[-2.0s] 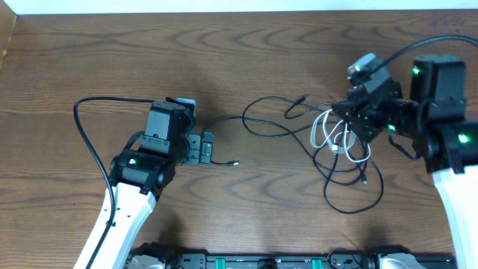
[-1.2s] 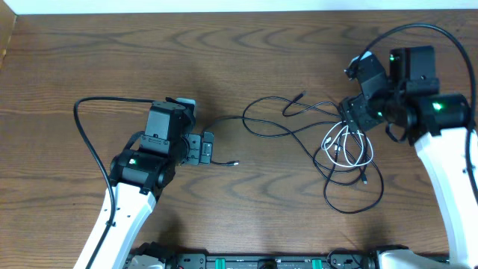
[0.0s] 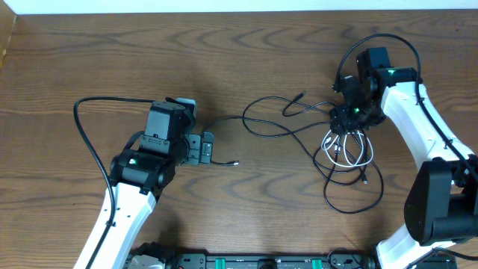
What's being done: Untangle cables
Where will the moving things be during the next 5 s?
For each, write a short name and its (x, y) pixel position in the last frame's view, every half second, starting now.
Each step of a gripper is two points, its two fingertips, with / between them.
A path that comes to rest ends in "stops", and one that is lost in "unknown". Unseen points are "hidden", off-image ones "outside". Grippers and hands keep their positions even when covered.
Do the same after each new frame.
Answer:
robot's right gripper: (333, 129)/(355, 122) (332, 137)/(351, 131) (341, 135)/(342, 135) (343, 127)/(345, 126) (356, 111)/(358, 110) (328, 119)/(338, 112) (331, 126)/(339, 120) (345, 131)/(354, 125) (345, 126)/(354, 121) (345, 119)/(356, 115) (348, 131)/(359, 128)

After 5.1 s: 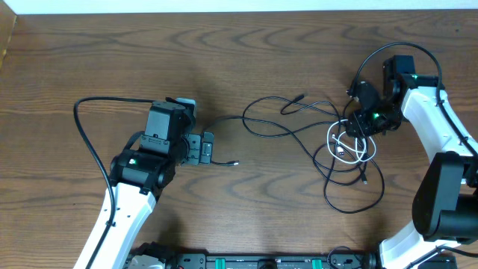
white cable: (351, 142) (348, 138) (347, 128) (351, 68) (336, 115) (334, 114) (334, 114) (334, 114) (335, 90) (335, 64) (353, 54)
black cable with silver plug: (291, 148) (291, 148) (291, 148) (291, 137) stops
plain black cable: (336, 149) (336, 149) (336, 149) (336, 127) (319, 130) (318, 131) (318, 131) (318, 131) (319, 129) (322, 128) (324, 128)
robot's right gripper: (347, 132)/(358, 128) (341, 139)/(346, 138) (345, 128)/(345, 128) (347, 35)/(347, 35) (342, 48)/(346, 45) (330, 80)/(350, 71) (333, 99)/(350, 93) (339, 107)/(341, 106) (343, 75)/(343, 75) (360, 11)/(360, 11) outside

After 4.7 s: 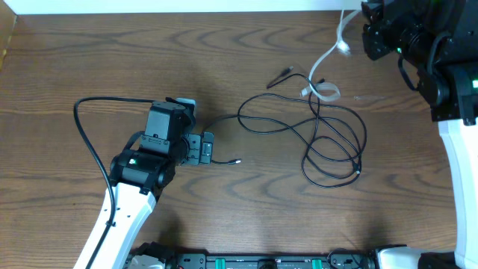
white cable: (335, 56) (365, 53) (396, 51) (412, 57) (419, 69) (422, 77) (420, 69) (418, 69) (416, 81) (415, 93) (423, 100)
robot's right gripper: (364, 6)/(364, 6) outside outside outside outside outside outside outside outside outside outside

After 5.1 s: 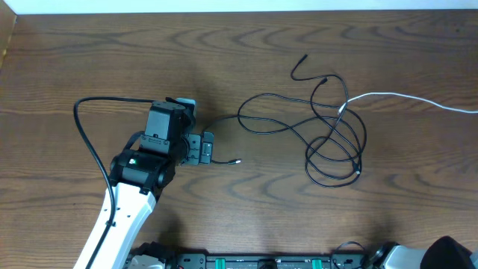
robot's left gripper: (170, 132)/(208, 139) (170, 132)/(208, 139) (170, 132)/(208, 139) (198, 124)/(233, 135) (273, 118)/(304, 137) (302, 112)/(330, 130) (330, 121)/(356, 144) (330, 132)/(353, 156) (330, 133)/(348, 152) (337, 144)/(340, 148) (338, 119)/(339, 120)

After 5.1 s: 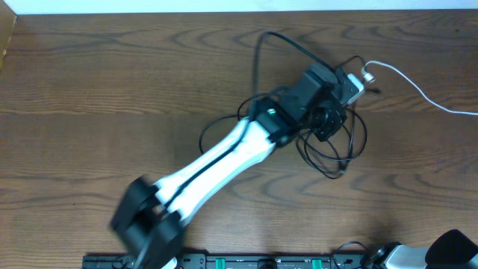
white cable: (430, 96) (418, 78) (429, 85) (459, 146) (454, 110) (468, 127) hidden hidden hidden hidden hidden
black cable with silver plug: (288, 134) (287, 134) (280, 132) (267, 128) (267, 128) (267, 128) (267, 128) (264, 127) (260, 127) (255, 126) (255, 126)
plain black cable: (338, 121) (325, 120) (288, 114) (270, 117) (269, 117) (269, 117) (269, 118) (260, 123) (248, 129) (237, 134) (237, 135)
robot's left gripper: (344, 111)/(345, 112) (311, 75)/(312, 76) (223, 37)/(224, 37) (219, 52)/(221, 52) (218, 55)/(219, 55) (217, 55)/(219, 55) (217, 58)/(219, 58) (210, 68)/(212, 68) (169, 79)/(170, 79) (161, 87)/(163, 87) (161, 90)/(163, 90)
robot's right gripper: outside outside outside outside outside outside outside (359, 59)/(382, 54) (271, 102)/(284, 88) (257, 131)/(268, 119) (253, 138)/(264, 128)

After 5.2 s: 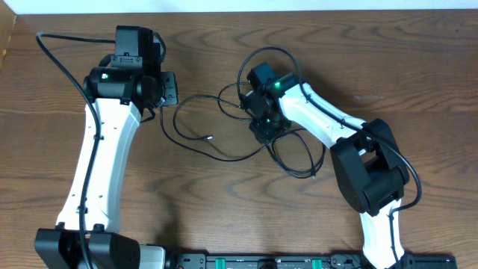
black cable with silver plug: (255, 126) (253, 128) (278, 110) (321, 78) (381, 78) (367, 98) (365, 105) (368, 106) stops
plain black cable: (237, 135) (237, 136) (233, 127) (228, 112) (224, 108) (171, 139) (156, 151) (161, 153) stops
robot's left gripper: (161, 91)/(163, 90) (161, 91)/(163, 91) (161, 91)/(163, 91) (156, 91)/(158, 91) (87, 98)/(89, 97) (15, 143)/(16, 142) (34, 133)/(63, 104) (129, 92)/(165, 99) (189, 117)/(213, 139) (232, 135)/(248, 159) (236, 144)/(250, 162)
robot's right gripper: (258, 139)/(270, 128) (263, 139)/(263, 139) (266, 111)/(266, 111) outside outside outside (470, 11)/(470, 11) (466, 12)/(466, 12) stops

